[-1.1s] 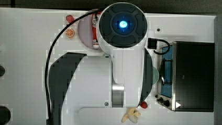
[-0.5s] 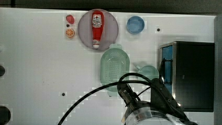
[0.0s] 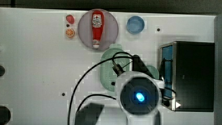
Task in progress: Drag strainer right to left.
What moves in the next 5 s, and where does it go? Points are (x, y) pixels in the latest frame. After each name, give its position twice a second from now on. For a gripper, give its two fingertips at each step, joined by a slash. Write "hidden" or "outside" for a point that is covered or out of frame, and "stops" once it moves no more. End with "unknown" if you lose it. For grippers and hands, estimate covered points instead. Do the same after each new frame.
green oval strainer: (115, 70) (115, 70) (115, 70) (115, 71) (113, 72) (106, 72) (91, 73) (80, 72) (72, 69) (61, 69) (55, 70)
gripper: (131, 90)/(119, 72) (119, 91)/(113, 75) (119, 84)/(116, 69) (113, 87)/(112, 73) (107, 85)/(106, 71) (96, 83)/(96, 70) (79, 86)/(78, 73) (70, 84)/(69, 70) (62, 80)/(62, 66) (51, 81)/(51, 67) (45, 82)/(46, 68)

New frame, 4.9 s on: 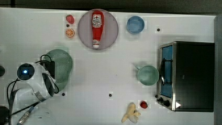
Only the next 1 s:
green oval strainer: (57, 70) (53, 70) (53, 69)
gripper: (48, 82)/(48, 68) (41, 81)/(41, 67) (52, 83)/(48, 69)

